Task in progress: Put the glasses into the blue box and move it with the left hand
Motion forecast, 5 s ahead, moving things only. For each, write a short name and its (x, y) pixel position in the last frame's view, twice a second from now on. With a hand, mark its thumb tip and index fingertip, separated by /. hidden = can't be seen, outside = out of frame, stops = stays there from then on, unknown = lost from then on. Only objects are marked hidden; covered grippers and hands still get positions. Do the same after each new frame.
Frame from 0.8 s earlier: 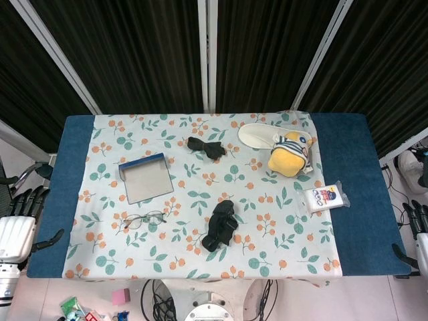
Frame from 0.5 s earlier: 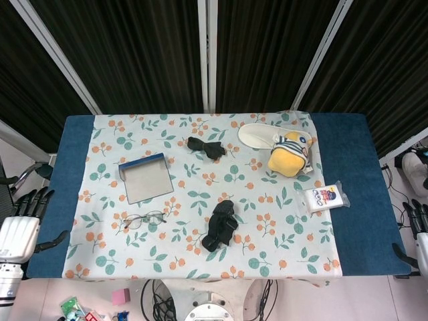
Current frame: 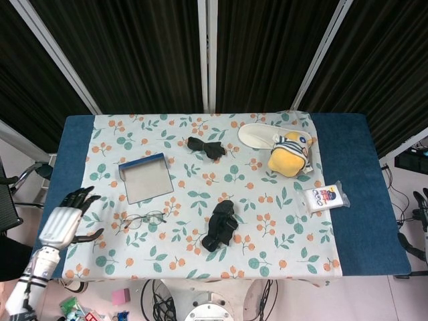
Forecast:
thin-framed glasses: (144, 219) (144, 219) (144, 219) (144, 219) (142, 217) (147, 203) (150, 189) (143, 176) stops
left robot hand: (102, 229)/(100, 197) (147, 227)/(146, 209) (146, 217)/(145, 209) (145, 219)/(144, 213) (142, 216)/(142, 212) (147, 202)/(147, 197) (149, 187)/(150, 181) (142, 174)/(142, 168) (142, 172)/(143, 159) (149, 181)/(152, 146) (147, 178)/(148, 144)
right robot hand: (399, 233)/(415, 192) (409, 227)/(427, 187) (415, 228)/(427, 192) (413, 226)/(427, 191) (411, 228)/(427, 191) (416, 228)/(427, 194) (421, 229)/(427, 198) (423, 229)/(427, 201) stops

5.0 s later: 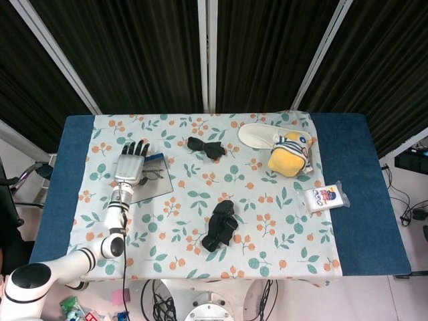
thin-framed glasses: (143, 174) (138, 166) (138, 166) (138, 166) (138, 166) (137, 162) (137, 163) (136, 166) (143, 175) (130, 194) hidden
blue glasses box: (146, 178) (142, 177) (142, 177) (142, 177) (142, 177) (140, 171) (138, 169) (137, 169) (143, 176) (130, 196) (122, 204)
left robot hand: (147, 178)/(148, 144) (134, 167)/(130, 130) (150, 177)/(150, 140) (143, 202)/(147, 167) (142, 201)/(145, 173) (141, 191)/(140, 178) (138, 187)/(138, 180) (135, 183)/(137, 180) (134, 184)/(135, 177) (115, 197)/(116, 190) (110, 198)/(111, 192)
right robot hand: (425, 227)/(427, 199) (421, 225)/(427, 194) (421, 224)/(427, 194) (419, 225)/(427, 192) (417, 225)/(427, 191) (415, 225)/(427, 190) (415, 225)/(427, 190) (417, 224)/(427, 190) (419, 224)/(427, 190) (412, 224)/(426, 186) (408, 224)/(424, 183)

